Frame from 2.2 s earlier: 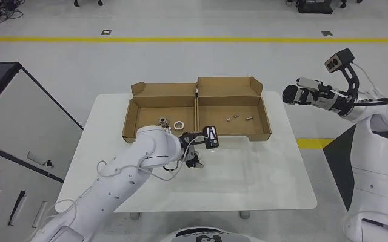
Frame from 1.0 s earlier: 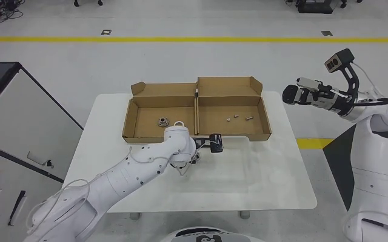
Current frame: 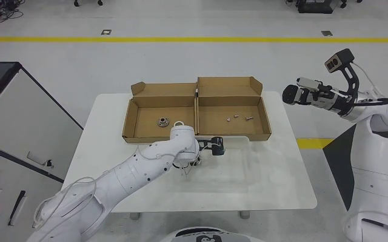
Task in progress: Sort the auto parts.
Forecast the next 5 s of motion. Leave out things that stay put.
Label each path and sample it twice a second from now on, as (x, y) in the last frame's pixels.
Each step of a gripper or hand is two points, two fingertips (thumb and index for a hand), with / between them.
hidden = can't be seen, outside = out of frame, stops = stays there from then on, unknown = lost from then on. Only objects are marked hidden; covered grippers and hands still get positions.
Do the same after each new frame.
white metal ring: hidden hidden (200, 168) (201, 167) (204, 164) (206, 161) (196, 142) (186, 123) (173, 113) (142, 102) (124, 91)
robot's left gripper: (195, 148)/(196, 163) (200, 155)/(199, 170) (198, 156)/(197, 168) (197, 160)/(197, 168) (206, 156)/(206, 156) (206, 155)/(206, 155) (212, 132)/(212, 133) (195, 112)/(195, 112) (177, 104)/(177, 104) (172, 99)/(171, 100) (90, 65)/(89, 66)

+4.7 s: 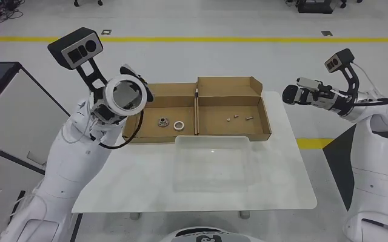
white metal ring: (125, 95) (124, 88) (131, 90) (132, 92) (134, 92) (112, 88) (119, 77) (159, 73) (171, 87) (172, 98) (159, 100)
robot's left gripper: (142, 83)/(142, 84) (95, 62)/(94, 63) (164, 84)/(164, 85) (120, 74)/(120, 74) (165, 87)/(165, 88) (113, 73)/(112, 73) (114, 72)/(113, 73) (192, 65)/(192, 65) (187, 80)/(188, 80) (168, 97)/(168, 97) (152, 99)/(152, 99)

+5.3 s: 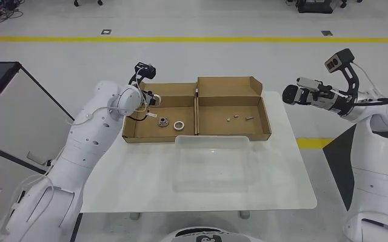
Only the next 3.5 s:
white metal ring: (156, 100) (151, 112) (149, 118) (148, 122) stops
robot's left gripper: (151, 99)/(151, 99) (146, 112)/(147, 112) (141, 120)/(142, 120) (133, 118)/(151, 122) (137, 96)/(165, 102) (145, 97)/(165, 121) (146, 102)/(161, 132) (146, 102)/(161, 132)

